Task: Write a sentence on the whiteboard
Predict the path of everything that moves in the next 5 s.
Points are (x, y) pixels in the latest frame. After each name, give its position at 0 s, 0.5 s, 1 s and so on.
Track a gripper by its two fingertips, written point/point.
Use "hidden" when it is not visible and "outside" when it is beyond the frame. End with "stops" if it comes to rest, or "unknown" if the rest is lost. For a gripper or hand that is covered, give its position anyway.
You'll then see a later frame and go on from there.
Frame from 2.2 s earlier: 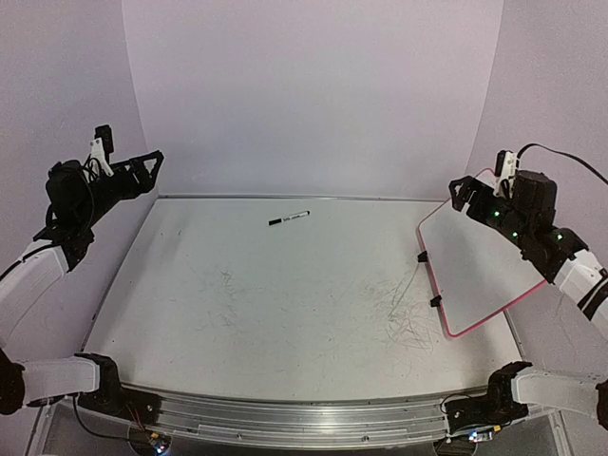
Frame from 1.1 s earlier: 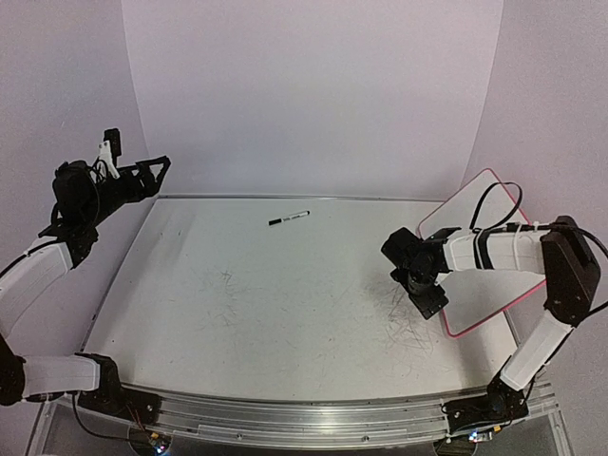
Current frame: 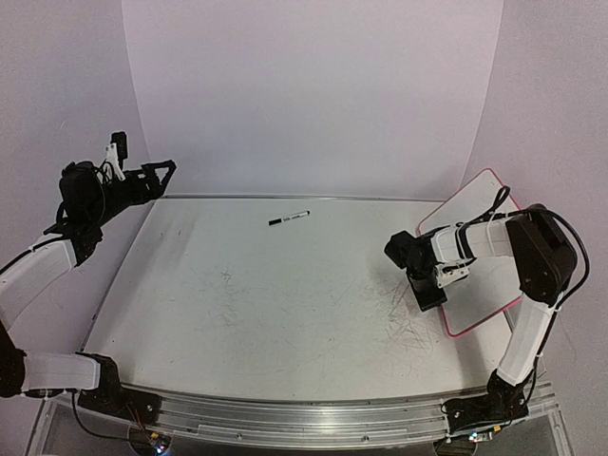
pink-framed whiteboard: (478, 250) (478, 250) (478, 250) (464, 245) (448, 239) (416, 234) (385, 231) (383, 235) stops
left gripper: (175, 166)/(172, 162) (176, 167)/(173, 162) (177, 167)/(174, 162) (177, 168)/(174, 163) (178, 169)/(175, 164) (180, 171)/(177, 166) (186, 176)/(183, 171) (189, 177)/(186, 173) stops
right gripper: (438, 303)/(434, 294) (438, 304)/(435, 297) (438, 304)/(435, 298) (432, 309)/(429, 303) (425, 309)/(425, 304) (412, 306)/(416, 302) (400, 303)/(406, 299) (399, 303)/(407, 298) (373, 301)/(380, 294) (358, 300)/(364, 294) (346, 299)/(353, 296)

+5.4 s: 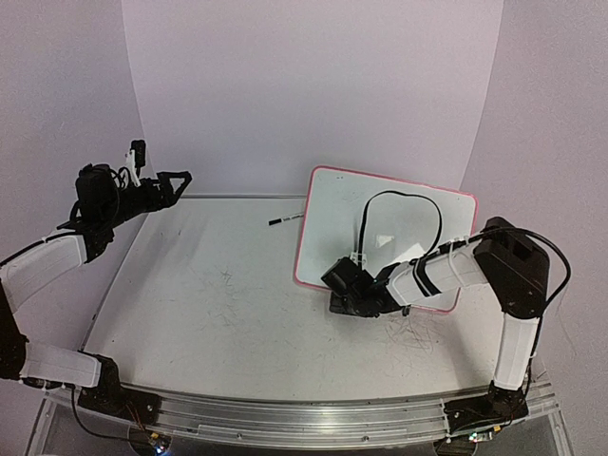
pink-framed whiteboard: (383, 239) (369, 241) (353, 246) stops
white marker pen: (291, 218) (291, 218) hidden hidden hidden hidden hidden hidden hidden hidden (216, 190)
left gripper: (191, 178)/(188, 173) (191, 178)/(189, 173) (193, 180)/(190, 175) (216, 193)/(213, 187) (240, 206)/(237, 200) (264, 219)/(261, 213) (275, 219)/(272, 212) (287, 219)/(282, 211) (284, 221)/(281, 216) (266, 228)/(263, 223) (213, 200)/(209, 197)
right gripper: (338, 298)/(345, 296) (338, 308)/(344, 306) (339, 320)/(346, 317) (348, 309)/(354, 306) (357, 298)/(363, 294) (366, 287)/(372, 283) (368, 284)/(374, 280) (370, 281)/(376, 277) (373, 279)/(378, 276) (379, 271)/(384, 267) (377, 249)/(381, 245)

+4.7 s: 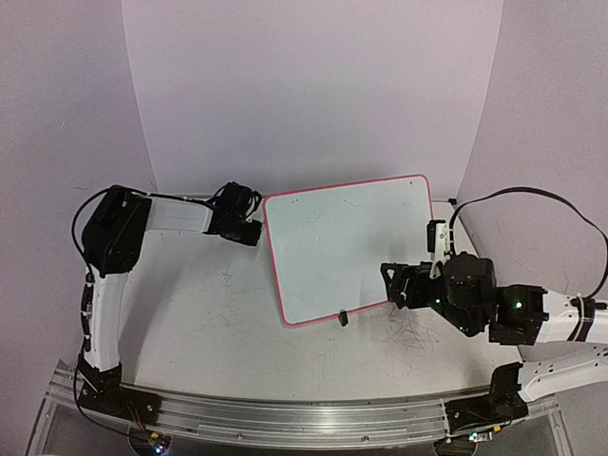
white marker pen: hidden (216, 175) (247, 174) (299, 222) (312, 246) (313, 257) (313, 263) (315, 267) (318, 265) (329, 266) (371, 247)
black marker cap: hidden hidden (225, 199) (268, 242) (280, 261) (281, 270) (282, 275) (284, 278) (286, 274) (277, 277) (249, 272)
left gripper: (260, 230)/(257, 225) (211, 189)/(207, 186) (233, 194)/(230, 190) (278, 239)/(276, 235) (290, 259)/(288, 255) (292, 268)/(290, 264) (292, 274)/(289, 267) (292, 277)/(287, 266) (292, 281)/(289, 273) (283, 285)/(282, 278) (255, 279)/(253, 273)
right gripper: (381, 268)/(386, 264) (369, 238)/(373, 233) (340, 215)/(342, 208) (313, 223)/(314, 216) (303, 249)/(304, 243) (302, 259)/(302, 253) (303, 266)/(303, 261) (305, 270)/(305, 265) (307, 268)/(307, 263) (325, 267)/(325, 261) (367, 248)/(368, 242)

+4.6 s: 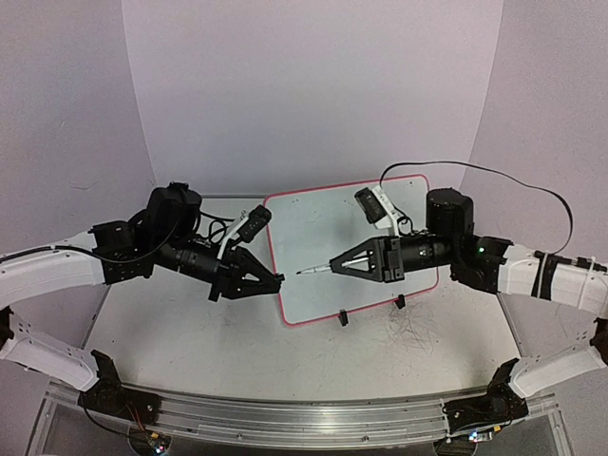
white marker pen: (333, 266) (385, 240) (422, 218) (426, 216) (430, 214) (425, 214) (420, 214) (390, 220) (338, 241) (309, 252) (304, 247)
black marker cap: (274, 278) (240, 270) hidden hidden hidden hidden hidden (219, 305) stops
left gripper: (280, 286)/(279, 279) (246, 276)/(243, 270) (222, 288)/(218, 284) (224, 297)/(218, 294) (225, 307)/(218, 304) (223, 276)/(216, 272) (220, 242)/(215, 237) (239, 229)/(236, 224) (268, 231)/(266, 226) (275, 227)/(273, 222) (274, 227)/(273, 222)
right gripper: (331, 267)/(331, 261) (380, 241)/(381, 235) (417, 219)/(420, 214) (421, 217)/(424, 212) (426, 216)/(428, 210) (420, 215)/(423, 210) (414, 215)/(417, 210) (384, 221)/(387, 217) (330, 243)/(332, 238) (298, 255)/(301, 249) (293, 251)/(296, 245)

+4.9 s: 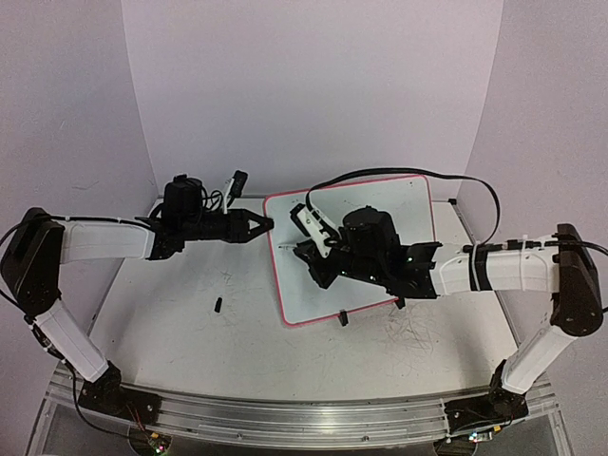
white marker pen: (304, 247) (303, 246) (303, 247) (302, 248) (300, 249) (299, 253) (299, 260) (299, 265) (302, 253) stops
left gripper: (274, 225)/(272, 220) (277, 233)/(275, 227) stops
right gripper: (294, 251)/(296, 245) (292, 250)/(295, 244) (291, 251)/(294, 245) (290, 252)/(293, 246) (288, 253)/(291, 247) (288, 257)/(291, 251) (288, 264)/(291, 258) (288, 269)/(291, 263) (292, 257)/(295, 251) stops

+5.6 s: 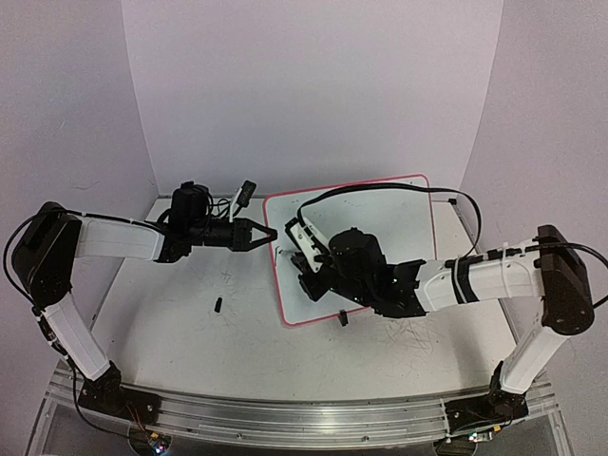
white marker pen: (301, 256) (298, 261) (302, 264) (306, 266) (308, 267) (309, 261) stops
right gripper: (291, 259)/(294, 254) (287, 265)/(290, 259) (292, 268)/(295, 262) (295, 269)/(298, 263) (297, 270)/(300, 264) (299, 264)/(302, 258) stops

